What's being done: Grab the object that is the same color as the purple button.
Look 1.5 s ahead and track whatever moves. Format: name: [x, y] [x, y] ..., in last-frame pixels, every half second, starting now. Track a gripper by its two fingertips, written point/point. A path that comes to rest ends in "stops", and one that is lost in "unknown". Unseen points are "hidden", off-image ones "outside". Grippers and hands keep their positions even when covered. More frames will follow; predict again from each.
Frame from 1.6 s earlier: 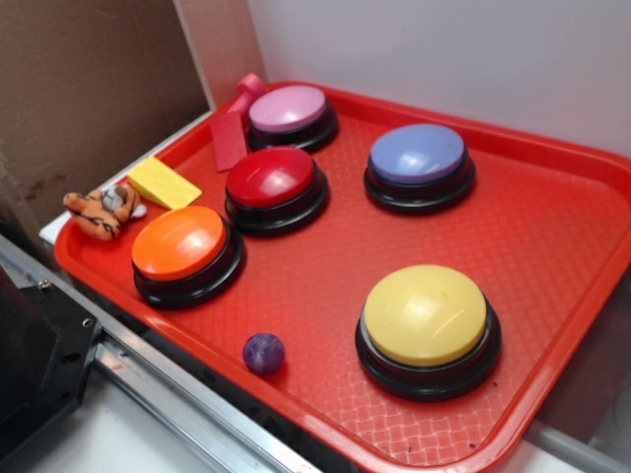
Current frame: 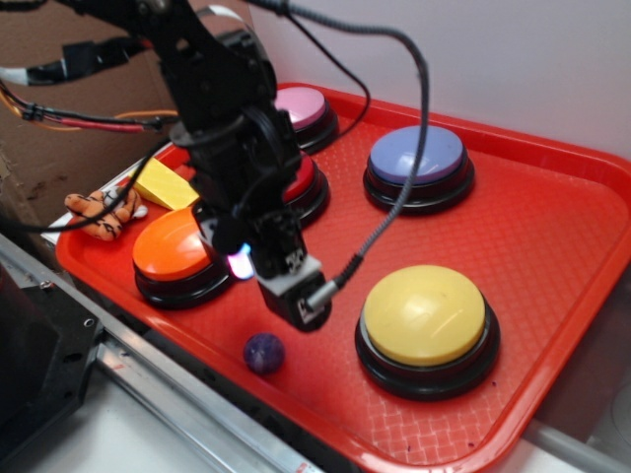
black robot gripper: [245, 279]/[287, 317] [249, 323]/[293, 369] [248, 344]/[290, 384] [238, 341]/[278, 377]

